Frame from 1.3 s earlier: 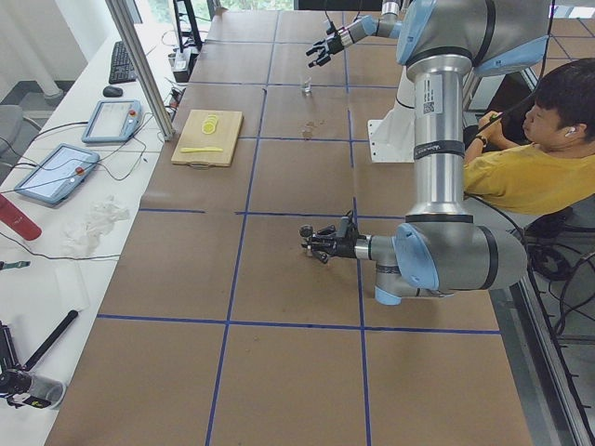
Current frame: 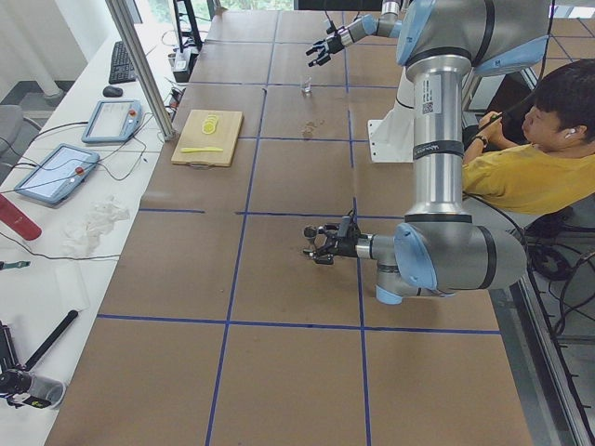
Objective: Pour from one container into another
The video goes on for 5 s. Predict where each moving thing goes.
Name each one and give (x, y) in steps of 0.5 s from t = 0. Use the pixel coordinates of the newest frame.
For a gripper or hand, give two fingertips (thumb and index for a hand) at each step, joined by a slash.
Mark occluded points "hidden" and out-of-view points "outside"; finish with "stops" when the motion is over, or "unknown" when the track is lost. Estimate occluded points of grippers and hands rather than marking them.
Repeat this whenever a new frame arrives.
robot's left gripper: (304, 251)/(311, 232) (305, 253)/(313, 231) (309, 260)/(318, 238) (321, 258)/(331, 236) (322, 270)/(332, 247) (316, 281)/(326, 255) (301, 276)/(311, 250) (286, 261)/(298, 239) (248, 237)/(264, 220) (205, 234)/(225, 218) (182, 266)/(202, 244)
robot's right gripper: (308, 67)/(306, 56) (308, 66)/(306, 56) (308, 66)/(306, 56) (308, 66)/(306, 56) (308, 66)/(306, 56) (309, 67)/(306, 56) (309, 67)/(307, 57) (309, 67)/(307, 57) (308, 67)/(306, 57) (296, 63)/(294, 52) (276, 55)/(274, 44)

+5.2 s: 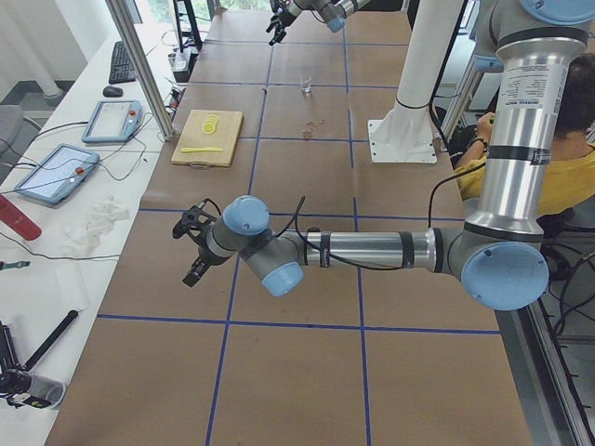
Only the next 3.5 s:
person's hand with wristwatch: (492, 116)/(486, 117) (495, 119)/(490, 120) (498, 123)/(495, 124) (502, 127)/(505, 133) (502, 130)/(509, 139) (501, 132)/(507, 140) (498, 131)/(505, 139) (496, 131)/(502, 138)
robot's left gripper: (188, 279)/(207, 254) (204, 290)/(222, 263) (222, 289)/(237, 260) (242, 301)/(256, 271) (263, 311)/(274, 280) (272, 314)/(282, 283) (255, 316)/(267, 286) (257, 323)/(270, 293)
robot's right gripper: (271, 48)/(268, 36) (277, 26)/(271, 14) (294, 17)/(289, 9) (299, 18)/(295, 12) (299, 19)/(295, 13) (301, 20)/(298, 13) stops

